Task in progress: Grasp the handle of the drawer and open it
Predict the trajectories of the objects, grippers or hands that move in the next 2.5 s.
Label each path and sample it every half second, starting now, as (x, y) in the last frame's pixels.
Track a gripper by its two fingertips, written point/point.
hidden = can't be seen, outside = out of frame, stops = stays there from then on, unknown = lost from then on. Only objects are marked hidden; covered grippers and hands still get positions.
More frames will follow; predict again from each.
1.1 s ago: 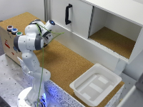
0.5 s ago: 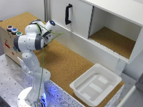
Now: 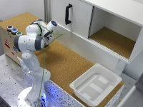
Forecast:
wooden drawer: (32, 42) (33, 43) (34, 43) (35, 44) (36, 45) (37, 45)
gripper: (43, 41)/(42, 39) (44, 42)/(43, 40) (45, 42)/(44, 41) (46, 43)/(45, 41) (48, 44)/(46, 42) (49, 45)/(48, 43)

